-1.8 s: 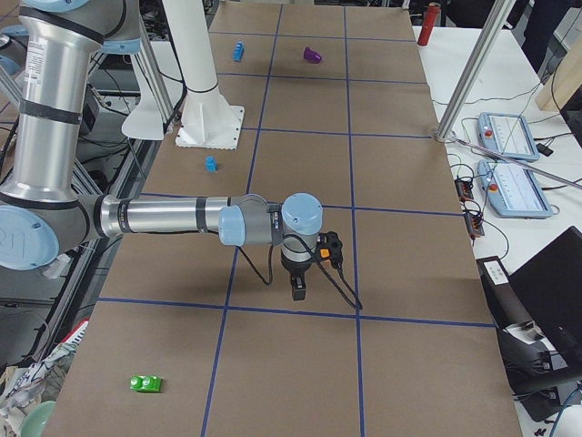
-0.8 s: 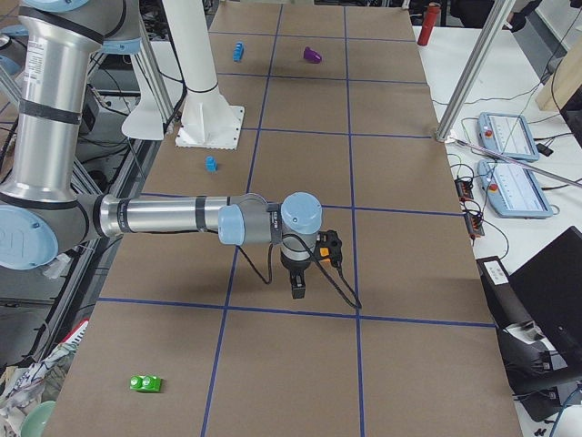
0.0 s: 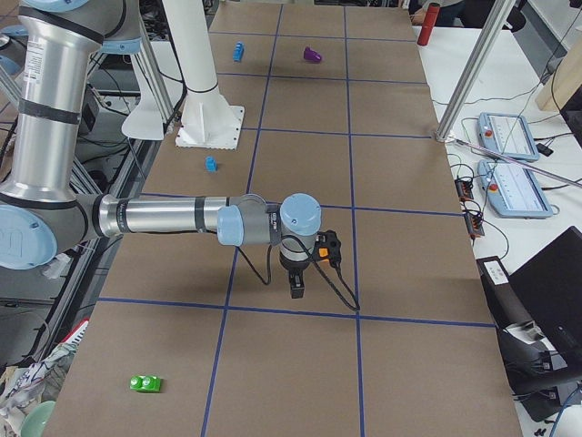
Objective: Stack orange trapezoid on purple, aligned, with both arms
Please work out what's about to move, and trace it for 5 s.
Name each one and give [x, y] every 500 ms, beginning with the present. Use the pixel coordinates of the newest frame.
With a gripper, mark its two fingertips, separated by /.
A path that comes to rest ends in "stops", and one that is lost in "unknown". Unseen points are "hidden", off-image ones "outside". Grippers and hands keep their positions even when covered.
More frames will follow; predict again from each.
purple trapezoid block: [312, 56] [312, 56] [312, 56] [312, 56] [312, 56] [312, 56] [318, 58] [320, 68] [316, 93] [312, 117] [311, 127]
robot's left gripper: outside/[319, 2] outside/[318, 4] [321, 15]/[317, 21] [316, 36]/[311, 44] [311, 47]/[304, 55] [309, 50]/[303, 58] [311, 56]/[308, 59] [313, 69]/[312, 72] [303, 103]/[302, 106] [302, 123]/[302, 127] [303, 128]/[302, 132]

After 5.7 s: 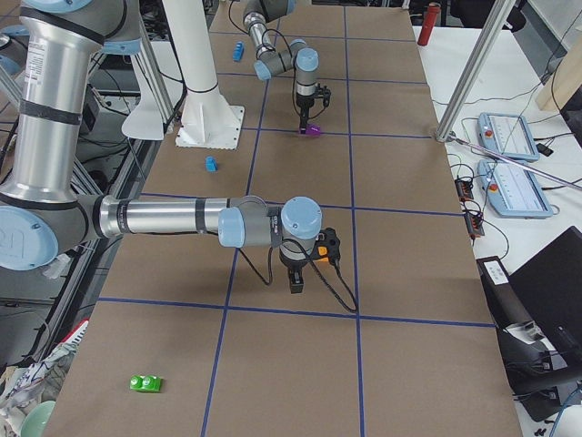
orange trapezoid block: [322, 253] [322, 253] [322, 253] [322, 253] [322, 253] [322, 253] [322, 253] [322, 228] [323, 190] [319, 163] [313, 140]
robot's left gripper: [305, 121]/[303, 133] [307, 113]/[306, 126] [307, 112]/[306, 124] [306, 112]/[306, 124] [306, 112]/[306, 124] [306, 112]/[306, 124] [306, 111]/[306, 123] [306, 110]/[306, 122] [309, 102]/[308, 114] [313, 86]/[311, 97] [315, 66]/[312, 76]
robot's right gripper: [290, 255]/[294, 285] [297, 245]/[300, 273] [320, 240]/[324, 265] [322, 239]/[326, 263] [319, 243]/[323, 266] [319, 245]/[324, 266] [320, 249]/[322, 263] [323, 244]/[325, 252] [324, 196]/[326, 203] [308, 144]/[309, 150] [305, 118]/[306, 123]

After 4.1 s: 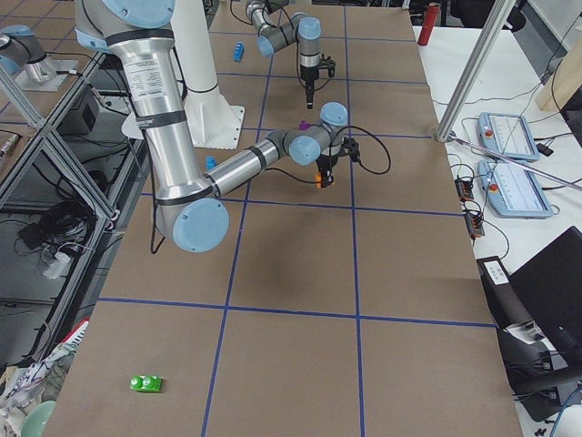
orange trapezoid block: [323, 179] [317, 156] [312, 133] [307, 116] [306, 118] stops
robot's left gripper: [310, 98]/[309, 109] [315, 80]/[312, 91] [314, 64]/[312, 74] stops
robot's right gripper: [320, 179]/[322, 186] [306, 133]/[306, 140] [306, 116]/[306, 122] [304, 118]/[304, 123] [304, 120]/[304, 125] stops

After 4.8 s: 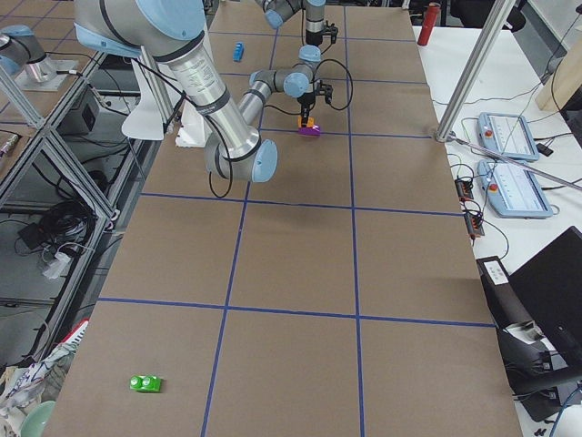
robot's left gripper: [314, 62]/[311, 72] [314, 62]/[311, 72] [314, 61]/[311, 72] [312, 53]/[309, 64] [319, 31]/[314, 42] [323, 9]/[318, 16] outside/[316, 3] stops
robot's right gripper: [304, 123]/[304, 128] [303, 124]/[303, 129] [305, 115]/[304, 127] [308, 119]/[306, 135] [314, 158]/[313, 177] [311, 217]/[314, 242] [294, 251]/[297, 279] stops

